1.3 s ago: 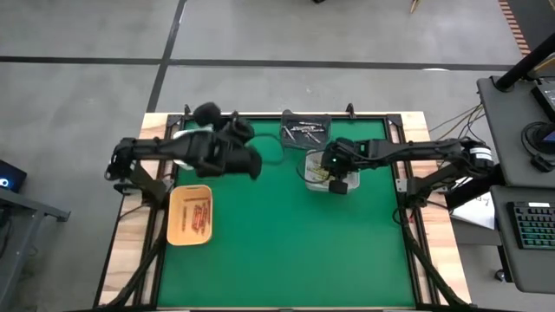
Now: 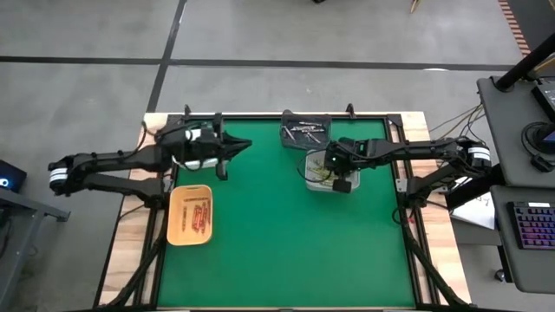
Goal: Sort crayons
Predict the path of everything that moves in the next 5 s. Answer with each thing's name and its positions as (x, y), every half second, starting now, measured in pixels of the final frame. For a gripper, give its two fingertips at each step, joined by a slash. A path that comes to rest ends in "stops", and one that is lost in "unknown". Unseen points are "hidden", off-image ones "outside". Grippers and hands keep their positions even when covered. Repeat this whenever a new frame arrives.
robot's left gripper: (253, 142)/(253, 142) (236, 150)/(236, 150) (226, 153)/(226, 153) (213, 156)/(213, 156) (210, 158)/(210, 158) (213, 161)/(213, 161) (216, 164)/(216, 164) (222, 168)/(222, 168) (224, 169)/(224, 169) stops
robot's right gripper: (333, 169)/(333, 169) (330, 167)/(331, 166) (322, 169)/(323, 164) (327, 166)/(327, 162) (344, 167)/(343, 163) (352, 172)/(352, 168) (352, 180)/(351, 176) stops

